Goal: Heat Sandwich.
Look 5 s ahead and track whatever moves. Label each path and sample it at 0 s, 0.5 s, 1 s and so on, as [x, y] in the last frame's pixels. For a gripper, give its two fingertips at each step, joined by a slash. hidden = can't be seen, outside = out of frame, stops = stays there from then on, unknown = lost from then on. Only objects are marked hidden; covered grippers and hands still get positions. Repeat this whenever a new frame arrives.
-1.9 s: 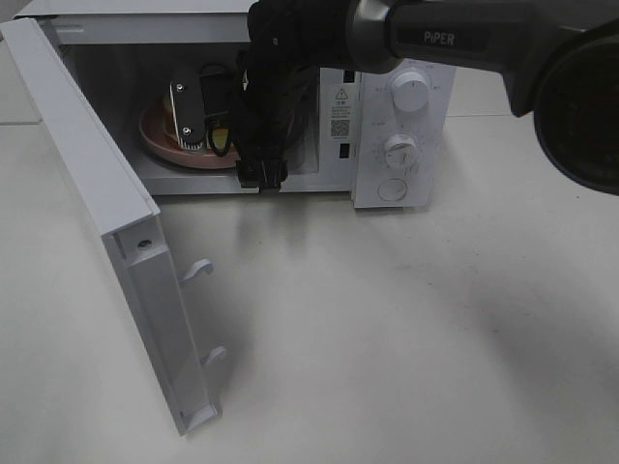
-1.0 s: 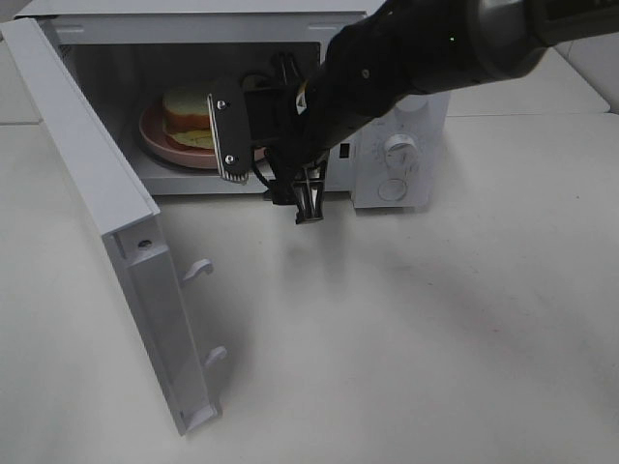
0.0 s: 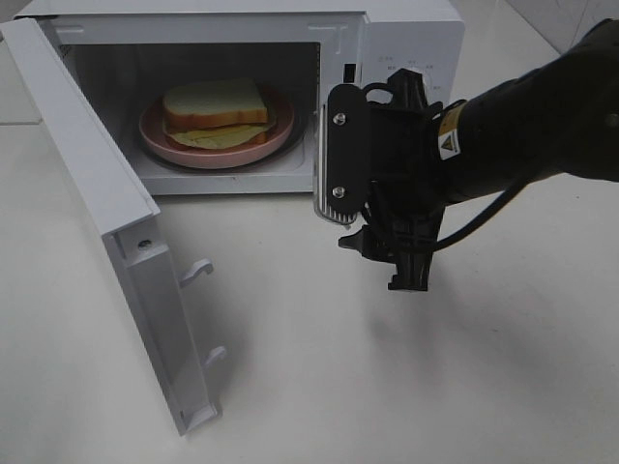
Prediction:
right gripper: [342, 200]/[340, 243] [425, 228]/[405, 266] [508, 265]/[484, 289] outside outside outside outside outside outside outside outside

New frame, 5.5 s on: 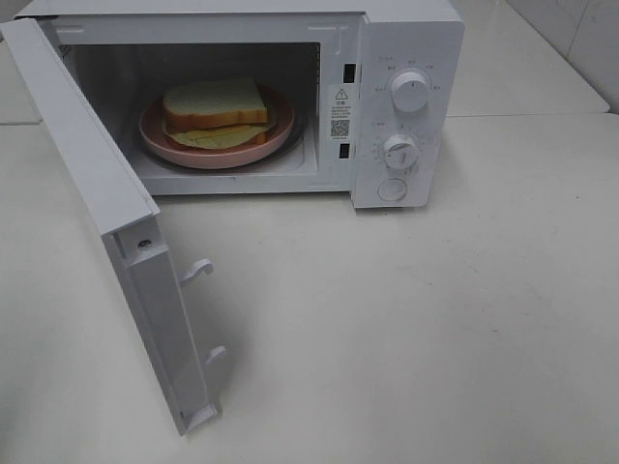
microwave door: [109, 208] [109, 208] [109, 208] [109, 208] [117, 204] [148, 191] [197, 145] [200, 123] [200, 122] [200, 119] [200, 116]
left gripper: outside outside outside outside [42, 164]/[45, 174] [90, 146]/[93, 156] [141, 109]/[145, 119] [194, 95]/[199, 103] [226, 78]/[231, 87] [256, 82]/[261, 89] [286, 84]/[291, 91]

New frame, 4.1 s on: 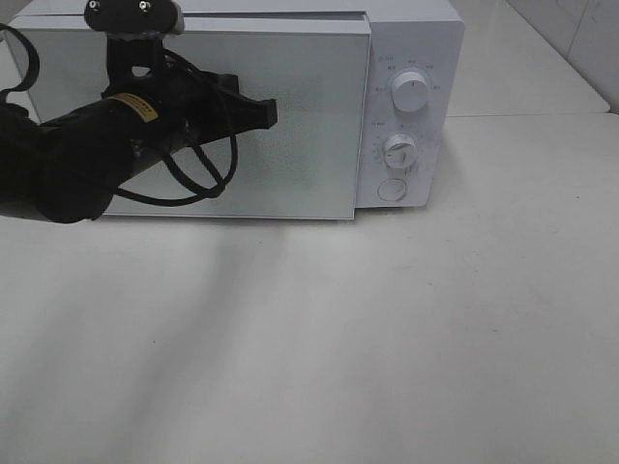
left gripper: [232, 79]/[237, 87] [262, 82]/[267, 89] [292, 85]/[297, 92] [303, 88]/[308, 95] [297, 126]/[302, 133] [289, 188]/[294, 194] [219, 270]/[224, 272] [134, 269]/[140, 270] outside outside outside

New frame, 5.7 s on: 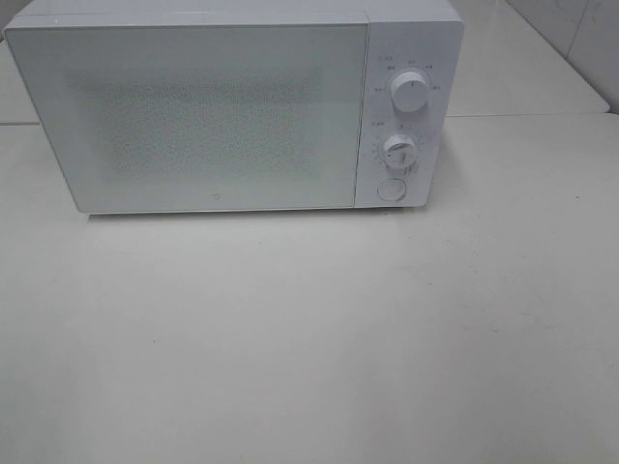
right gripper: outside outside outside outside outside outside outside [594, 89]/[617, 85] [531, 96]/[562, 93] [460, 115]/[496, 115] [413, 152]/[452, 154]

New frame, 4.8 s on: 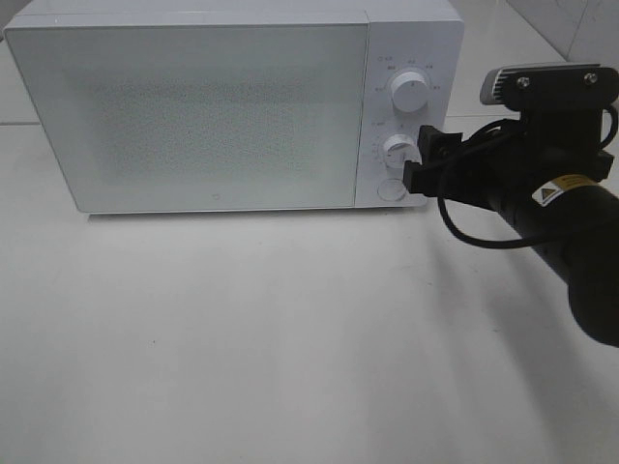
right gripper: [423, 136]/[460, 138] [399, 173]/[440, 175] [392, 178]/[435, 179] [382, 172]/[426, 173] [371, 166]/[417, 168] [372, 157]/[415, 159] [378, 153]/[416, 155] [381, 151]/[416, 153] [382, 150]/[416, 153] [384, 146]/[415, 158] [393, 138]/[406, 166]

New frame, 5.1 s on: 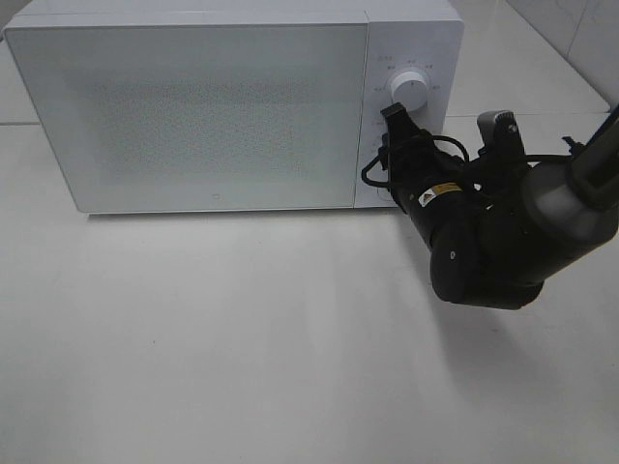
right gripper: [395, 136]/[404, 167] [397, 136]/[402, 168] [399, 136]/[400, 168] [399, 135]/[399, 168] [400, 135]/[399, 169] [404, 128]/[403, 175] [405, 126]/[410, 188] [385, 166]/[417, 214] [361, 243]/[389, 259] [452, 301]/[493, 271] [525, 347]/[576, 280]

